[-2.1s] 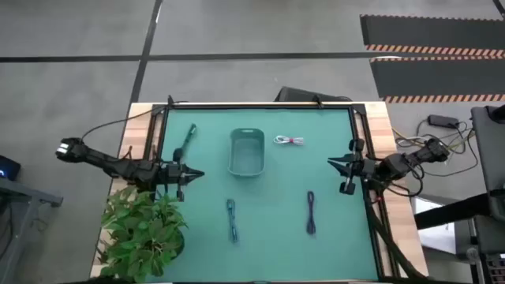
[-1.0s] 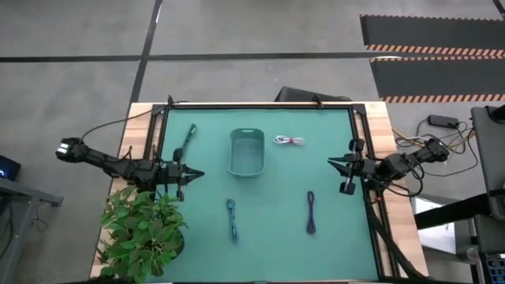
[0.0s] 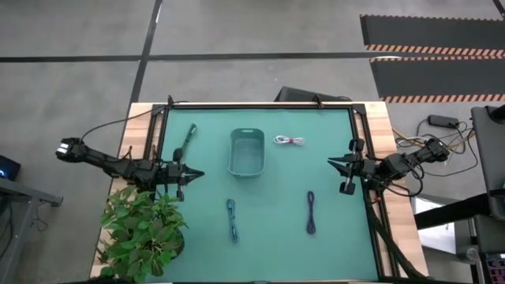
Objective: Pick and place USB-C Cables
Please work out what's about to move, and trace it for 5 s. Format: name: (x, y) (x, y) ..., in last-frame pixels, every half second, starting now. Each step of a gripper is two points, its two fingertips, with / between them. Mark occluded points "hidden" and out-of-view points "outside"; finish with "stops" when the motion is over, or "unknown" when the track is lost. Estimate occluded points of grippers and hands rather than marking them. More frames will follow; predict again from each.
left gripper: (204, 173)/(204, 174) (204, 171)/(204, 172) (201, 167)/(201, 168) (193, 157)/(193, 159) (185, 148)/(185, 150) (191, 133)/(192, 134) (196, 132)/(197, 133) (193, 135)/(195, 136) (189, 137)/(192, 140) (185, 137)/(194, 143) (183, 137)/(196, 144)
right gripper: (328, 158)/(327, 162) (328, 158)/(327, 162) (330, 157)/(329, 160) (338, 151)/(337, 154) (343, 148)/(342, 151) stops

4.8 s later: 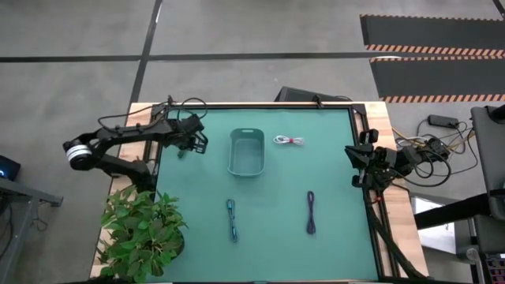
dark green coiled cable: (187, 140) (187, 140) (187, 140) (187, 140) (187, 140) (188, 140) (196, 135) (207, 129) (223, 129) (235, 132) (248, 136)
left gripper: (183, 137)/(196, 144) (182, 137)/(195, 144) (182, 138)/(195, 144) (182, 139)/(194, 145) (184, 140)/(191, 144) (186, 141)/(189, 143) (194, 136)/(196, 137) (205, 130)/(208, 132) (222, 130)/(224, 131) (234, 133)/(236, 134) (247, 136)/(249, 137)

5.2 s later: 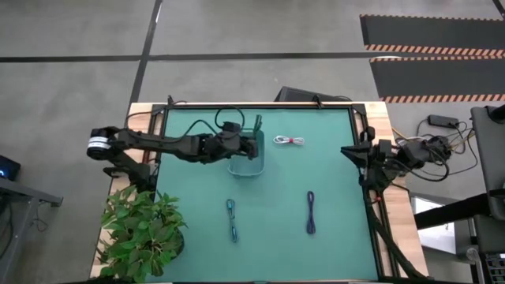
dark green coiled cable: (254, 136) (256, 140) (249, 143) (248, 147) (249, 150) (249, 153) stops
left gripper: (252, 137)/(255, 138) (254, 141)/(257, 141) (248, 143)/(251, 143) (246, 148)/(249, 148) (247, 151)/(250, 151) (248, 153)/(251, 154) (247, 154)/(251, 155) (245, 154)/(253, 155) (244, 153)/(254, 155) (242, 155)/(253, 157) (238, 162)/(249, 164)

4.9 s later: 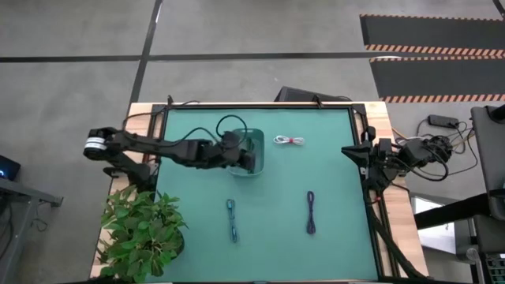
left gripper: (240, 157)/(251, 159) (230, 181)/(240, 185) (223, 204)/(233, 210) (223, 208)/(233, 213) (223, 211)/(233, 216) (225, 214)/(235, 219) (226, 216)/(236, 220) (226, 217)/(236, 221) (228, 218)/(234, 220) stops

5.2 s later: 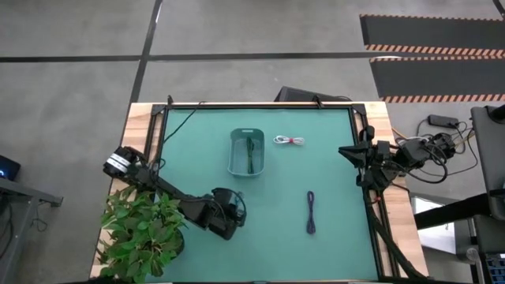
teal blue coiled cable: (234, 214) (241, 210) (249, 203) (252, 183) (253, 160) (253, 151) (251, 152) (250, 152) (251, 152) (249, 152) (245, 151)
left gripper: (232, 214)/(234, 215) (240, 210)/(242, 211) (248, 201)/(250, 204) (251, 182)/(253, 183) (252, 159)/(255, 160) (251, 150)/(254, 151) (249, 150)/(252, 151) (248, 151)/(251, 151) (249, 151)/(253, 151) (248, 150)/(251, 151) (244, 149)/(247, 150)

